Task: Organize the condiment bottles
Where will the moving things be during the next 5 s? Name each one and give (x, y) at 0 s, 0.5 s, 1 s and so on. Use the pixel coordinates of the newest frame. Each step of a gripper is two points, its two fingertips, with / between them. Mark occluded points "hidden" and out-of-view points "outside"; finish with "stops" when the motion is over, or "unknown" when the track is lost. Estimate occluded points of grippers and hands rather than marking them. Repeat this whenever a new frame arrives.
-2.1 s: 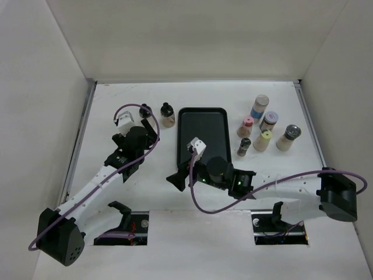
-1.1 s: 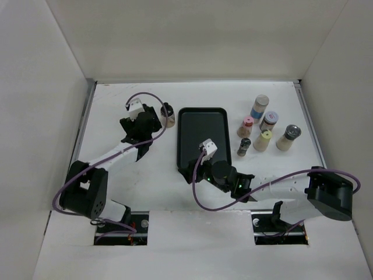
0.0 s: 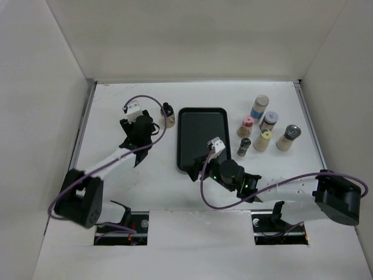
black-capped bottle of brown spice: (168, 115) (168, 115) (168, 115) (168, 115) (168, 115) hidden hidden hidden hidden hidden (222, 157)
robot's left gripper: (133, 126)/(145, 121) (175, 143)/(188, 143) (182, 147)/(198, 148) (164, 126)/(184, 123) (156, 113)/(175, 110) (160, 111)/(172, 109) (192, 105)/(207, 106) (214, 138)/(227, 143) (217, 151)/(230, 157) (215, 151)/(233, 159) (210, 131)/(231, 137)
robot's right gripper: (183, 165)/(194, 159) (228, 138)/(233, 139) (227, 138)/(238, 140) (229, 136)/(240, 139) (224, 139)/(238, 141) (223, 139)/(237, 142) (239, 134)/(250, 138) (256, 133)/(266, 140) (256, 134)/(266, 141) (255, 133)/(267, 142) (258, 133)/(267, 139)

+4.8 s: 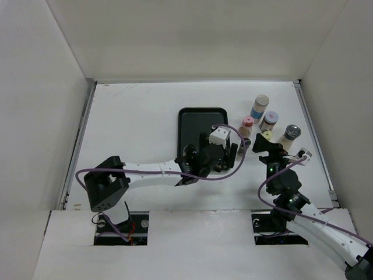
tall blue-label shaker: (259, 108) (259, 108) (259, 108) (259, 108) (259, 108) (233, 104) (213, 126) (208, 142) (207, 151) stops
robot's left gripper: (215, 144)/(235, 152) (166, 122)/(181, 121) (141, 150)/(158, 143) (146, 150)/(162, 143) stops
robot's right gripper: (258, 133)/(269, 142) (257, 125)/(261, 127) (262, 101)/(281, 110) (254, 98)/(273, 104) (255, 100)/(267, 103) (242, 88)/(256, 91) (206, 121)/(220, 118) (203, 139)/(216, 134) (200, 147)/(213, 142) (197, 148)/(212, 143) (205, 134)/(224, 129)

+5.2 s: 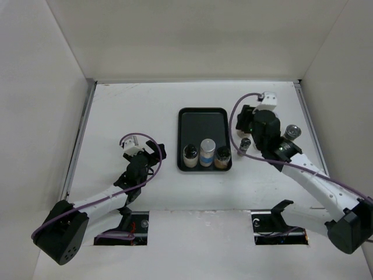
yellow-capped bottle: (263, 141) (263, 141) (262, 135) (252, 110) (191, 107) (189, 114) stops
pink-capped bottle: (246, 127) (246, 127) (246, 127) (246, 127) (246, 127) (246, 127) (246, 127) (246, 127) (246, 126) (234, 119) (216, 112)
robot's right gripper: (238, 115)/(250, 116) (260, 124)/(278, 131) (264, 130)/(273, 135) (253, 94)/(264, 98) (186, 100)/(196, 99) (182, 107)/(194, 106) (195, 96)/(214, 95) (239, 117)/(258, 121) (243, 120)/(254, 123) (226, 99)/(237, 100) (213, 105)/(222, 105)

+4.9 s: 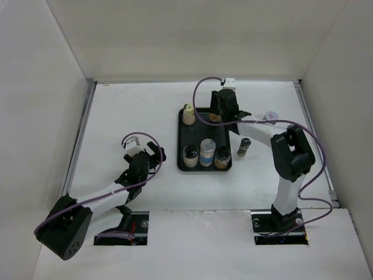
small dark spice jar: (244, 147) (244, 147) (244, 147) (244, 147) (244, 147) (240, 140) (222, 104) (204, 97) (201, 106) (202, 110) (202, 110)
robot's right gripper: (213, 104)/(223, 104) (213, 107)/(223, 107) (212, 107)/(228, 107) (227, 101)/(243, 103) (243, 135)/(259, 139) (241, 141)/(251, 143) (232, 101)/(242, 102) (201, 91)/(210, 90) (197, 101)/(205, 100) (198, 107)/(206, 105) (195, 110)/(209, 107)

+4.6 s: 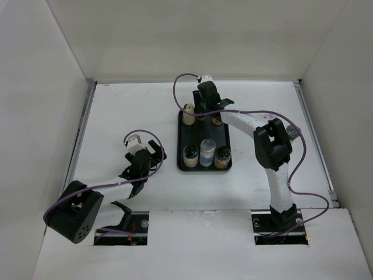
white-lidded sauce jar: (269, 122) (269, 122) (269, 122) (269, 122) (268, 123) (257, 123) (223, 119) (195, 123) (189, 130) stops
robot's right gripper: (198, 107)/(206, 106) (195, 109)/(210, 106) (225, 86)/(244, 87) (263, 109)/(281, 116) (267, 113)/(279, 119) (259, 113)/(272, 118) (212, 110)/(226, 110) (184, 119)/(197, 117) (181, 123)/(194, 120) (183, 125)/(196, 123) (181, 116)/(199, 113)

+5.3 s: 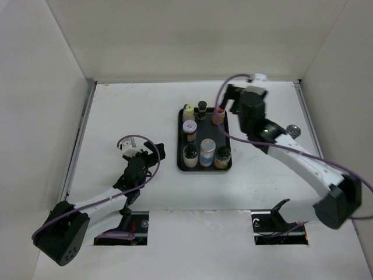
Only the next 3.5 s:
grey-topped salt grinder: (288, 138) (288, 138) (285, 135) (277, 127) (253, 116) (221, 127) stops
robot's right gripper: (225, 94)/(247, 98) (291, 119)/(309, 130) (283, 125)/(301, 135) (286, 127)/(299, 134) (251, 107)/(266, 111) (217, 120)/(231, 120) (213, 121)/(227, 120) (212, 112)/(232, 112)

